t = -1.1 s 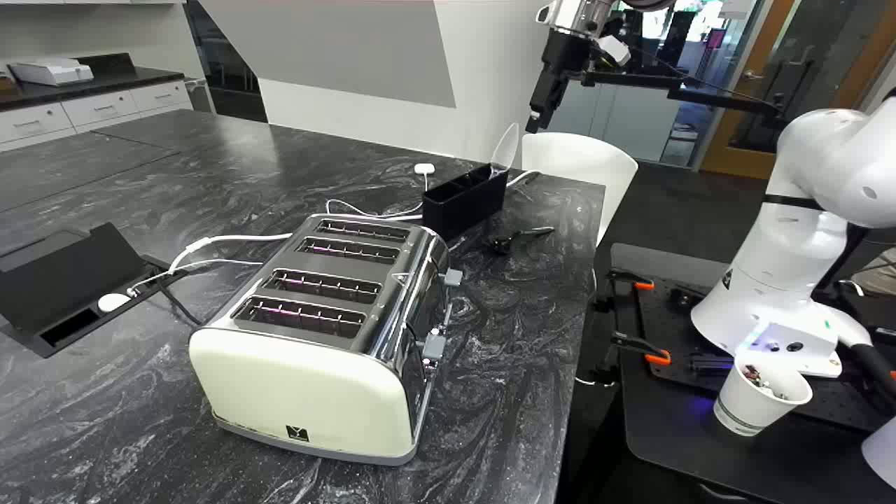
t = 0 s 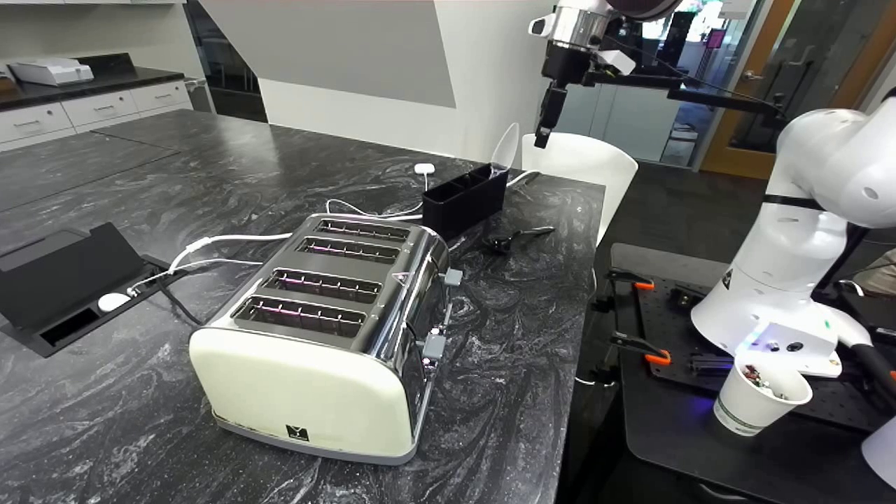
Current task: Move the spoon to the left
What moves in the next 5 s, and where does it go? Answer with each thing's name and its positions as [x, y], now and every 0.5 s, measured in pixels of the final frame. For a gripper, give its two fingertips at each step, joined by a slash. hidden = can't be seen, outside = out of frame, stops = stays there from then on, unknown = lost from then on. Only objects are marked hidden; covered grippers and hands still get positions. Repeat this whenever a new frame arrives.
black spoon: [518, 239] [518, 239] [518, 239] [518, 239] [518, 239] [518, 239] [517, 240] [513, 245] [502, 265] [499, 287] [512, 310]
gripper: [539, 137]/[539, 146] [538, 170]/[554, 185] [532, 187]/[551, 206] [528, 188]/[549, 209] [509, 200]/[530, 223] [508, 223]/[525, 242] [511, 237]/[517, 243] [508, 243]/[513, 247] [498, 263]/[506, 267] [496, 283]/[504, 287] [510, 306]/[519, 310]

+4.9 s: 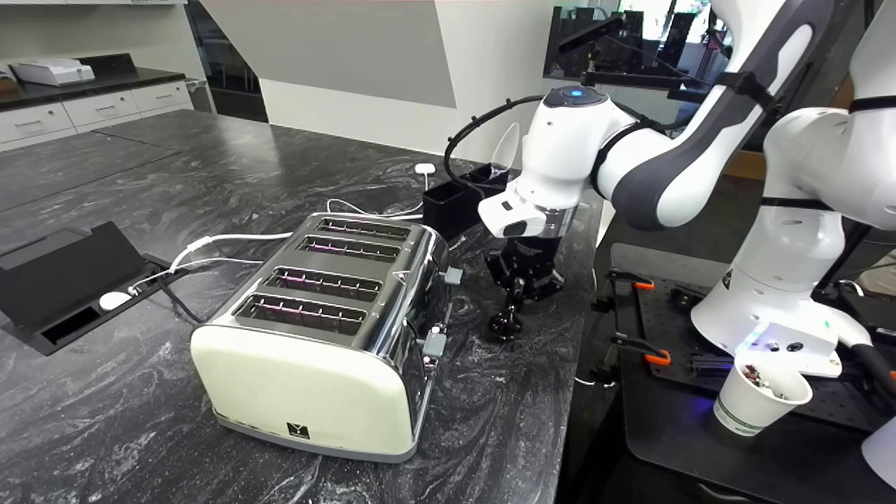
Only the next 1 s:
gripper: [508, 303]/[517, 307] [510, 310]/[532, 318] [501, 283]/[549, 304]

